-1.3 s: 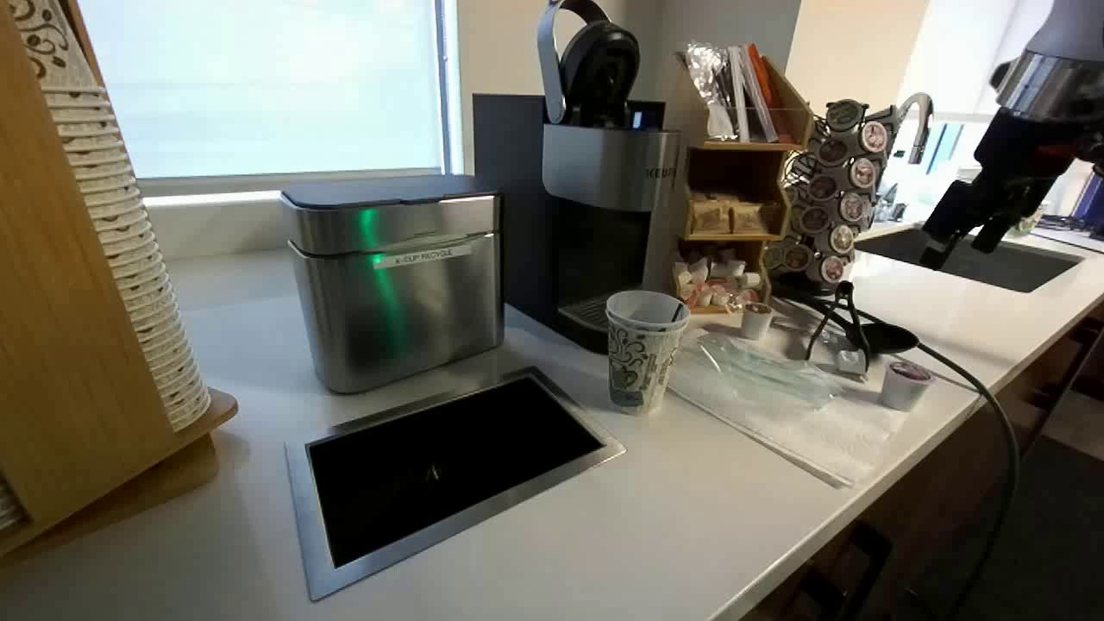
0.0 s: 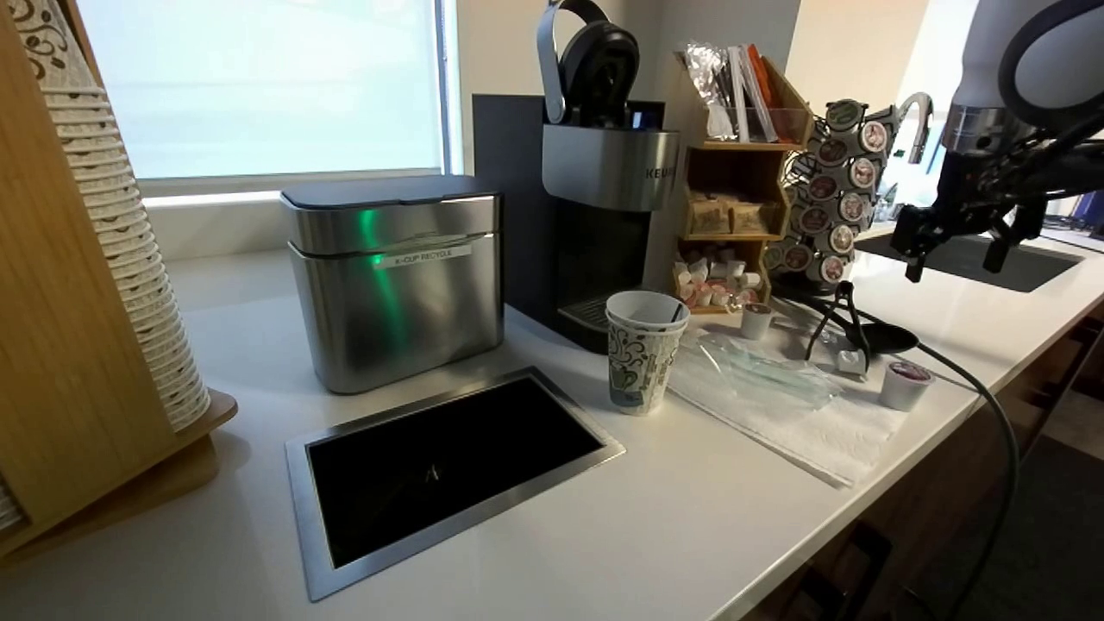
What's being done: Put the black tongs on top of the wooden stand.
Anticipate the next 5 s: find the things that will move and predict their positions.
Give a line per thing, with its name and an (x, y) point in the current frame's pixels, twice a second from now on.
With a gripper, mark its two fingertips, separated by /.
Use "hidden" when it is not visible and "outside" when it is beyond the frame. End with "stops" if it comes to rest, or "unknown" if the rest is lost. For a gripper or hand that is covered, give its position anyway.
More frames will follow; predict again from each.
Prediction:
black tongs: (840, 321) (840, 321) (840, 321) (840, 321) (843, 322) (848, 322) (863, 290) (885, 214) (899, 139) (885, 91) (854, 5)
gripper: (987, 269)/(916, 280) (974, 294)/(896, 288) (959, 301)/(884, 298) (905, 313)/(858, 312) (893, 328)/(857, 327) (866, 331)/(863, 331) (875, 309)/(871, 309) (904, 238)/(901, 238) (922, 145)/(919, 144) (899, 92)/(896, 91) outside

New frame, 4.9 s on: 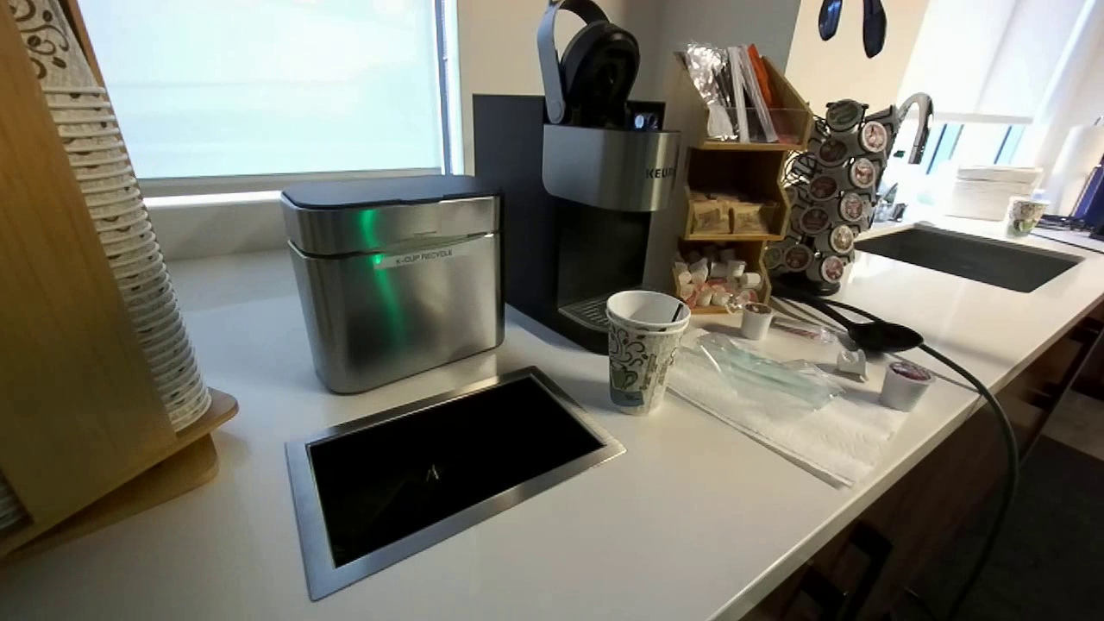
black tongs: (854, 5) (846, 7) (787, 7) (751, 18) (750, 23) (758, 29) (762, 33) (743, 45) (737, 60) (734, 74) (733, 83)
gripper: outside outside outside (761, 10)/(758, 11) (769, 15)/(766, 15) (780, 25)/(778, 25) (780, 32)/(777, 32) (760, 45)/(757, 46) (744, 55)/(741, 56) (765, 47)/(741, 52) outside

